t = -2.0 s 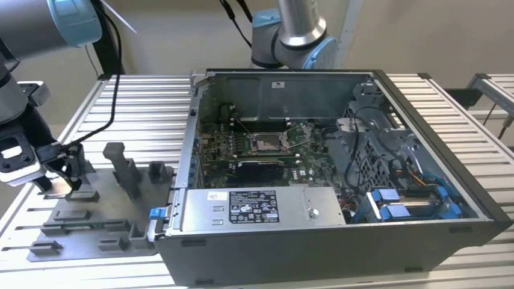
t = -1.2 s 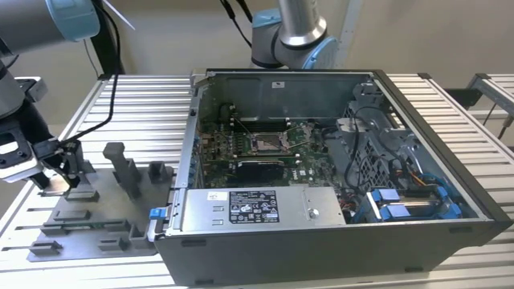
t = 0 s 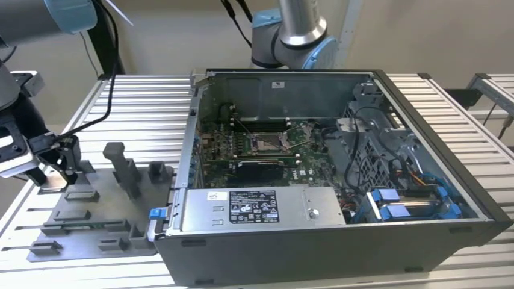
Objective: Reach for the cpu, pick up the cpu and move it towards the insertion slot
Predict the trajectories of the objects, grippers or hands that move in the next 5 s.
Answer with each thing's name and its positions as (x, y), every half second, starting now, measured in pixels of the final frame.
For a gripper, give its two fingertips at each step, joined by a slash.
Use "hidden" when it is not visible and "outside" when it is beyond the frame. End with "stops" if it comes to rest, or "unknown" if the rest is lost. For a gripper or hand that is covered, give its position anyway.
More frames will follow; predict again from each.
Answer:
square silver CPU: (53, 182) (52, 181) (50, 179) (49, 177) (47, 175) (46, 174) (44, 172) (43, 170) (42, 169) stops
gripper: (55, 181)/(55, 181) (54, 179)/(54, 179) (53, 177)/(53, 177) (51, 176)/(51, 176) (50, 174)/(50, 174) (49, 172)/(49, 172) (48, 171)/(48, 171) (47, 169)/(47, 169) (46, 168)/(46, 168) stops

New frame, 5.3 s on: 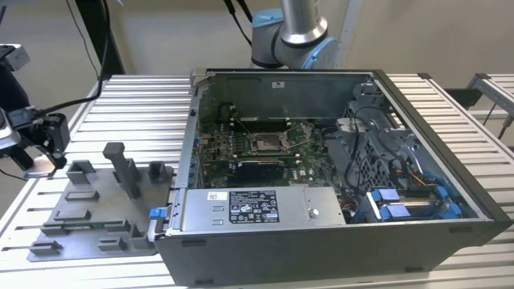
square silver CPU: (39, 166) (39, 165) (38, 164) (37, 163) (35, 161) (32, 158) (30, 156) (28, 154) (26, 151) (24, 148) (21, 146)
gripper: (44, 165)/(44, 165) (43, 164)/(43, 164) (42, 163)/(42, 163) (42, 162)/(42, 162) (40, 159)/(40, 159) (37, 156)/(37, 156) (36, 154)/(36, 154) (34, 152)/(34, 152) (32, 149)/(32, 149) (30, 146)/(30, 146) (28, 144)/(28, 144)

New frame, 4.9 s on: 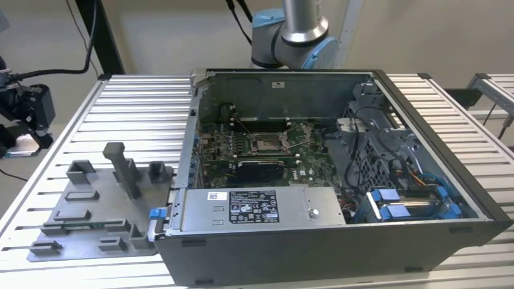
square silver CPU: (22, 146) (20, 143) (17, 141) (15, 138) (13, 135) (11, 132) (9, 129) (7, 127) (6, 125) (14, 125) (23, 124)
gripper: (29, 145)/(29, 145) (27, 142)/(27, 142) (25, 139)/(25, 139) (22, 136)/(22, 136) (20, 133)/(20, 133) (18, 130)/(18, 130) (16, 127)/(16, 127) (14, 124)/(14, 124) (13, 124)/(13, 124) (21, 123)/(21, 123) (32, 123)/(32, 123)

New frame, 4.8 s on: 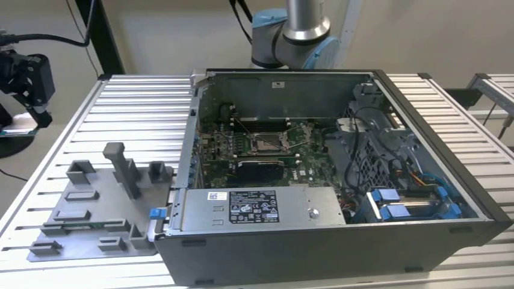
square silver CPU: (19, 124) (28, 124) (37, 124) (46, 124) (57, 124) (65, 123) (73, 123) (80, 123) (86, 123) (92, 122) (98, 122)
gripper: (27, 123)/(27, 123) (38, 123)/(38, 123) (46, 123)/(46, 123) (53, 123)/(53, 123) (61, 123)/(61, 123) (70, 123)/(70, 123) (78, 122)/(78, 122) (84, 122)/(84, 122) (91, 122)/(91, 122) (97, 122)/(97, 122) (102, 122)/(102, 122)

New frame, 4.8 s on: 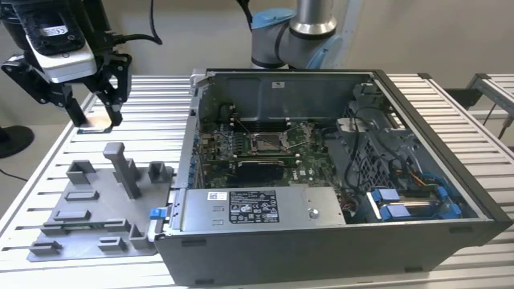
square silver CPU: (96, 122) (101, 122) (107, 122) (112, 121) (118, 121) (124, 121) (131, 121) (137, 120) (147, 120) (156, 120) (161, 120)
gripper: (100, 122)/(100, 122) (105, 122)/(105, 122) (111, 122)/(111, 122) (116, 122)/(116, 122) (122, 122)/(122, 122) (128, 121)/(128, 121) (134, 121)/(134, 121) (141, 121)/(141, 121) (150, 121)/(150, 121) (159, 121)/(159, 121) (164, 121)/(164, 121)

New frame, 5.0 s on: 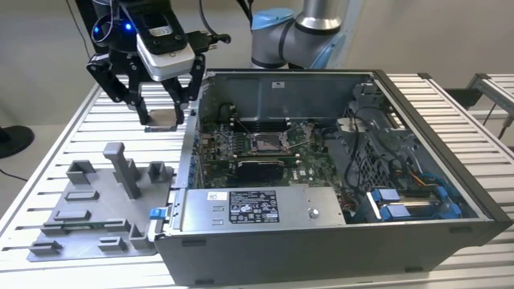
square silver CPU: (161, 120) (161, 120) (163, 120) (167, 120) (172, 120) (180, 120) (188, 119) (197, 119) (205, 119) (212, 119) (216, 119)
gripper: (164, 121)/(164, 121) (164, 121)/(164, 121) (165, 121)/(165, 121) (168, 121)/(168, 121) (174, 120)/(174, 120) (183, 120)/(183, 120) (190, 120)/(190, 120) (197, 120)/(197, 120) (204, 120)/(204, 120) (211, 120)/(211, 120) (218, 119)/(218, 119)

